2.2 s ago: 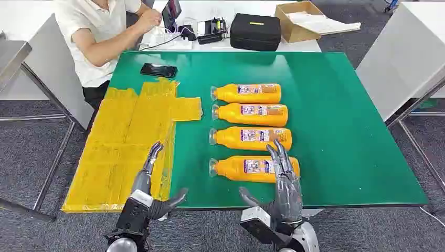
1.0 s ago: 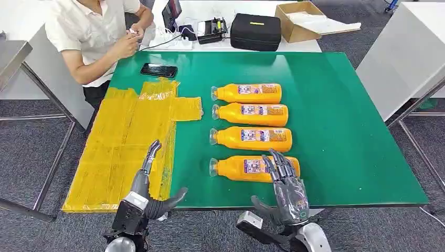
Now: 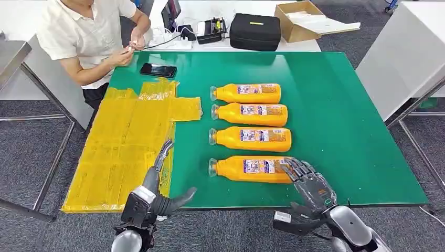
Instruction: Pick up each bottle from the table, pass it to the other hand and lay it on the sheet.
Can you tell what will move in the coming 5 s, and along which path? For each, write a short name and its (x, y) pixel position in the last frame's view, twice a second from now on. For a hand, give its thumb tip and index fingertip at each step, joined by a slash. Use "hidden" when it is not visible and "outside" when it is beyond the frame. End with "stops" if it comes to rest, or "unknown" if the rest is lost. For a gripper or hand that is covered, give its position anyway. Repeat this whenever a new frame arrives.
orange detergent bottle: (256, 168) (249, 168) (244, 168) (241, 168) (241, 168) (241, 168) (241, 168) (240, 163) (238, 159) (239, 159) (236, 155)
left robot hand: (195, 189)/(172, 142) (198, 189)/(174, 142) (199, 190)/(176, 142) (200, 190)/(177, 142) (200, 189)/(177, 142) (201, 190)/(179, 142) (202, 191)/(181, 143) (203, 189)/(182, 141) (204, 186)/(183, 138) (204, 185)/(183, 138) (193, 179)/(171, 139)
right robot hand: (291, 204)/(280, 164) (277, 206)/(271, 166) (266, 201)/(264, 162) (261, 184)/(262, 146) (261, 184)/(266, 145) (263, 189)/(264, 150) (262, 192)/(261, 152) (257, 183)/(257, 149) (252, 175)/(253, 146) stops
human hand on the left: (129, 48)/(133, 51) (130, 45)/(134, 48) (115, 32)/(116, 33) (75, 1)/(70, 0) (71, 1)/(65, 0) (72, 2)/(67, 0) (132, 44)/(137, 46) (133, 44)/(138, 46) (133, 44)/(138, 47) (143, 71)/(148, 75) (144, 73)/(149, 77)
human hand on the right: (131, 43)/(134, 49) (133, 43)/(136, 48) (133, 42)/(136, 49) (130, 40)/(135, 52) (128, 43)/(134, 54) (129, 44)/(135, 55) (133, 38)/(138, 47) (133, 38)/(138, 46) (133, 38)/(138, 45) (116, 2)/(119, 0) (120, 4)/(121, 0)

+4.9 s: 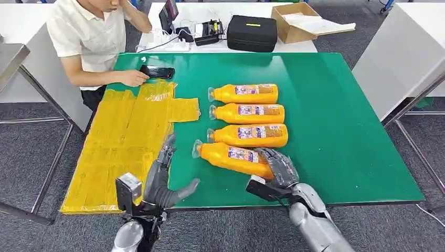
orange detergent bottle: (238, 159) (231, 141) (206, 151) (181, 160) (162, 166) (154, 166) (146, 165) (144, 160) (145, 152) (149, 151) (154, 157)
left robot hand: (198, 180)/(175, 138) (175, 173)/(156, 142) (180, 175)/(163, 142) (186, 178)/(170, 142) (185, 179)/(173, 140) (173, 178)/(171, 145) (166, 176)/(168, 150) (165, 171)/(164, 144) (161, 165)/(156, 135) (160, 163)/(154, 134) (161, 165)/(159, 141)
right robot hand: (256, 179)/(254, 150) (249, 168)/(255, 137) (228, 176)/(232, 143) (208, 184)/(209, 148) (191, 188)/(191, 152) (186, 193)/(186, 154) (185, 201)/(186, 156) (199, 195)/(207, 147) (229, 167)/(249, 123) (244, 147)/(272, 106) (237, 145)/(264, 102)
human hand on the left: (144, 73)/(149, 77) (145, 72)/(149, 76) (143, 63)/(148, 68) (142, 55)/(146, 59) (145, 46)/(150, 49) (161, 46)/(167, 50) (191, 39)/(197, 43) (193, 48)/(199, 51) (175, 69)/(180, 73) (164, 82)/(168, 86) (164, 82)/(168, 86)
human hand on the right: (120, 3)/(121, 0) (120, 5)/(120, 0) (121, 6)/(122, 0) (121, 7)/(125, 1) (113, 26)/(115, 33) (106, 48)/(103, 55) (112, 53)/(109, 60) stops

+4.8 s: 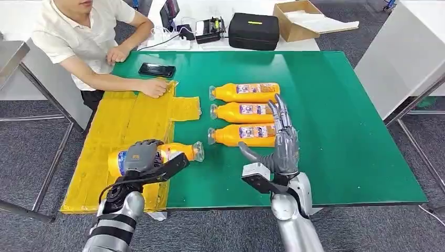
orange detergent bottle: (154, 158) (153, 155) (157, 155) (158, 155) (159, 155) (159, 155) (159, 155) (156, 154) (148, 150) (143, 99) (143, 88)
orange detergent bottle: (250, 135) (250, 135) (250, 135) (250, 135) (250, 135) (250, 135) (256, 141) (262, 147) (262, 149) (262, 147) (266, 143)
left robot hand: (161, 166)/(159, 142) (161, 163)/(159, 139) (168, 161)/(167, 135) (173, 160)/(170, 129) (180, 158)/(173, 121) (194, 156)/(181, 113) (210, 167)/(196, 119) (218, 181)/(205, 129) (217, 183)/(202, 131) (217, 185)/(202, 133) (221, 189)/(207, 136)
right robot hand: (241, 144)/(270, 102) (231, 145)/(256, 103) (227, 147)/(250, 104) (227, 149)/(249, 107) (229, 153)/(250, 111) (237, 156)/(252, 116) (254, 162)/(262, 124) (266, 167)/(274, 130) (269, 164)/(277, 130) (270, 162)/(276, 131) (278, 157)/(283, 133)
human hand on the left: (164, 82)/(168, 86) (164, 82)/(168, 86) (166, 83)/(170, 87) (166, 83)/(170, 87) (166, 83)/(170, 87) (194, 105)/(199, 111) (223, 129)/(227, 137) (215, 137)/(217, 147) (175, 138)/(177, 152) (159, 92)/(161, 101) (165, 64)/(168, 72)
human hand on the right: (110, 52)/(108, 61) (111, 54)/(110, 63) (112, 55)/(111, 64) (112, 54)/(111, 63) (112, 53)/(110, 62) (116, 52)/(114, 61) (123, 51)/(121, 60) (126, 51)/(125, 60) (122, 53)/(122, 63) stops

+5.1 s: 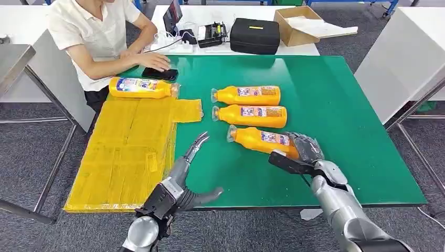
orange detergent bottle: (267, 142) (261, 145) (228, 139) (206, 147) (193, 157) (188, 156) (190, 154) (184, 154) (167, 156) (151, 159) (142, 159)
left robot hand: (222, 189)/(208, 136) (214, 178)/(192, 130) (202, 178)/(191, 157) (204, 176)/(191, 149) (202, 168)/(185, 129) (200, 161)/(188, 131) (203, 159)/(194, 134) (200, 161)/(190, 135) (186, 164)/(178, 138) (172, 167)/(167, 141) (165, 168)/(163, 142)
right robot hand: (280, 156)/(284, 133) (278, 166)/(280, 140) (241, 163)/(246, 132) (221, 171)/(223, 137) (208, 181)/(208, 147) (205, 181)/(203, 146) (207, 181)/(207, 140) (211, 177)/(218, 132) (227, 165)/(238, 123) (243, 154)/(258, 114) (250, 148)/(268, 109)
human hand on the left: (167, 60)/(170, 68) (162, 65)/(165, 72) (161, 65)/(159, 77) (160, 68)/(165, 73) (157, 69)/(164, 74) (156, 69)/(163, 73) (154, 69)/(160, 73) (163, 72)/(168, 77) (185, 82)/(188, 89) (208, 92)/(207, 101) (222, 101)/(219, 112)

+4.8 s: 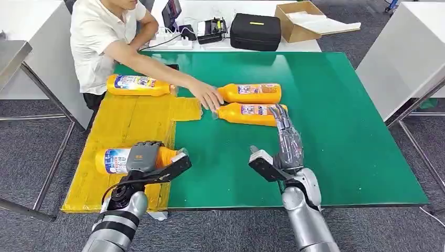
orange detergent bottle: (141, 160) (144, 157) (147, 154) (149, 151) (148, 157) stops
orange detergent bottle: (250, 114) (252, 120) (253, 125) (253, 136) (257, 145) (257, 146) (255, 150) (255, 150) (255, 150) (254, 149) (254, 144)
left robot hand: (163, 169)/(161, 143) (168, 165)/(166, 140) (173, 162)/(172, 137) (177, 159)/(176, 134) (190, 152)/(183, 130) (198, 167)/(194, 122) (221, 188)/(220, 139) (222, 188)/(219, 139) (223, 187)/(218, 139) (226, 188)/(221, 140) (223, 182)/(213, 136)
right robot hand: (252, 148)/(270, 109) (247, 150)/(264, 111) (241, 152)/(257, 113) (236, 154)/(252, 115) (237, 157)/(252, 117) (248, 173)/(261, 137) (269, 174)/(278, 138) (270, 171)/(278, 136) (270, 168)/(277, 135) (268, 165)/(274, 133) (268, 164)/(274, 134)
human hand on the left: (222, 97)/(219, 109) (224, 106)/(220, 117) (225, 114)/(221, 126) (226, 127)/(220, 139) (227, 136)/(223, 146) (227, 137)/(223, 148) (227, 100)/(232, 108) (200, 84)/(202, 93) (173, 69)/(171, 79) (170, 65)/(167, 77) (166, 64)/(164, 75)

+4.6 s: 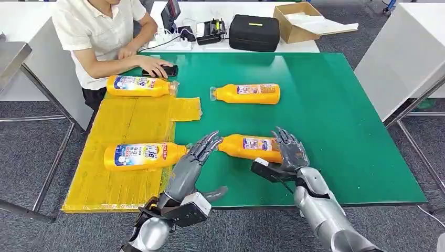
orange detergent bottle: (148, 155) (148, 156) (148, 156) (146, 146) (145, 129) (143, 112) (143, 105) stops
orange detergent bottle: (254, 148) (254, 143) (254, 138) (241, 139) (220, 144) (198, 148) (185, 151) (176, 151) (167, 152) (159, 147) (150, 147)
left robot hand: (227, 189)/(222, 140) (223, 181)/(211, 135) (219, 173)/(200, 129) (215, 169)/(193, 129) (211, 168)/(190, 133) (208, 167)/(187, 136) (201, 164)/(185, 138) (192, 159)/(184, 138) (184, 155)/(182, 138) (171, 158)/(168, 131) (160, 160)/(156, 130)
right robot hand: (268, 164)/(273, 132) (268, 164)/(274, 134) (268, 163)/(276, 136) (256, 166)/(263, 139) (237, 171)/(242, 141) (218, 176)/(221, 143) (207, 180)/(210, 143) (200, 184)/(204, 142) (193, 188)/(199, 141) (212, 182)/(223, 136) (223, 175)/(239, 129)
human hand on the left: (171, 65)/(167, 77) (165, 63)/(163, 75) (159, 61)/(160, 72) (153, 58)/(155, 69) (147, 54)/(149, 64) (140, 50)/(143, 60) (145, 52)/(147, 62) (157, 59)/(157, 69) (169, 65)/(167, 75) (168, 65)/(167, 75) (178, 61)/(176, 71)

